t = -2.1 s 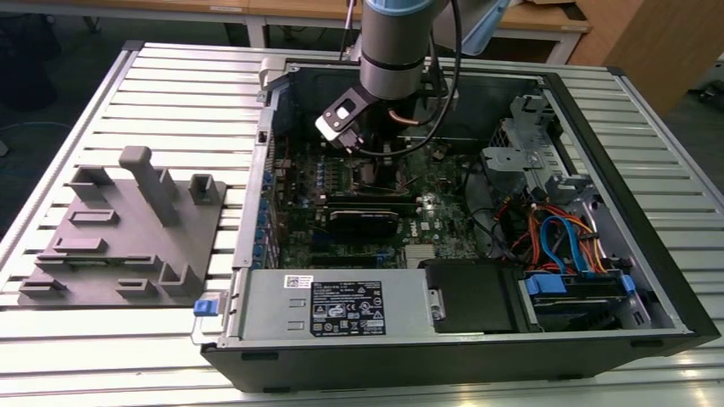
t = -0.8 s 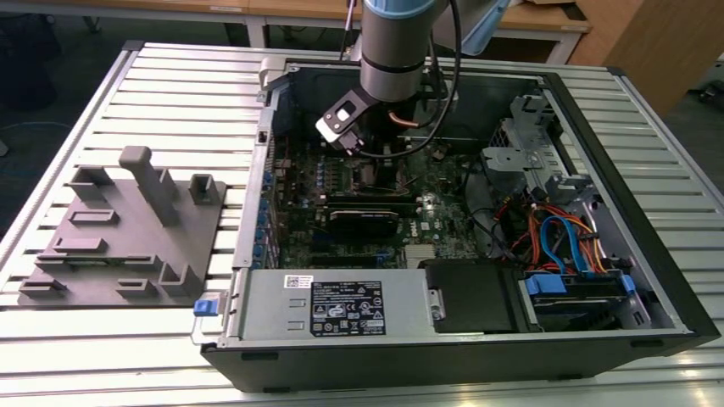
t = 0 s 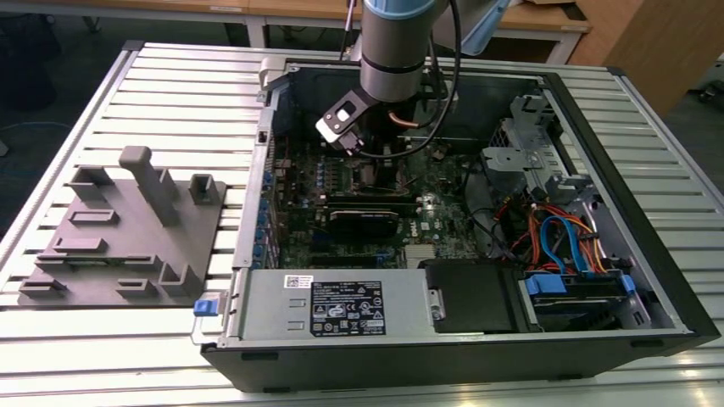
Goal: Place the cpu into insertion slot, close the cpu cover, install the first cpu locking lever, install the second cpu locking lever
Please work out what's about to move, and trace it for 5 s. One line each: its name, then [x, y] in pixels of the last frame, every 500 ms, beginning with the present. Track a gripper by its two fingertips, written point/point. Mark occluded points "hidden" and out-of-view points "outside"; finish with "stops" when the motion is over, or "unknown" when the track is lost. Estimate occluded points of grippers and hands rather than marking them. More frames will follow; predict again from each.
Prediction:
gripper: [377, 193]/[376, 172] [377, 193]/[376, 172] [378, 193]/[376, 172] [378, 194]/[375, 170] [378, 194]/[375, 170] [378, 193]/[376, 169] [378, 191]/[376, 167] [378, 190]/[376, 166] [378, 186]/[376, 170] [378, 181]/[377, 174] [377, 177]/[377, 177]

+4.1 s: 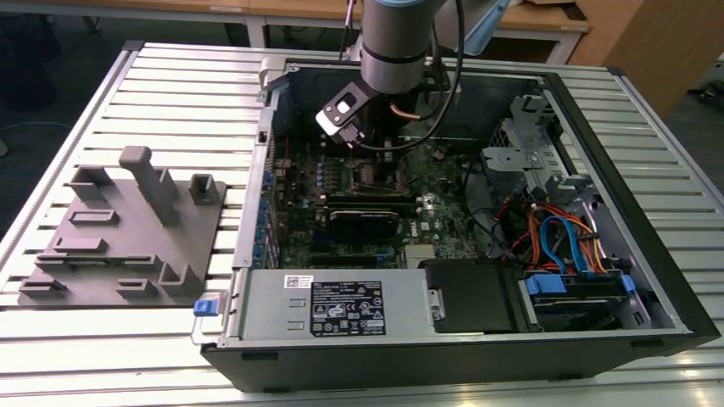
gripper: [378, 185]/[377, 171] [378, 180]/[377, 175] [377, 177]/[377, 177] [377, 177]/[377, 176] [377, 176]/[377, 176] [378, 175]/[378, 175] stops

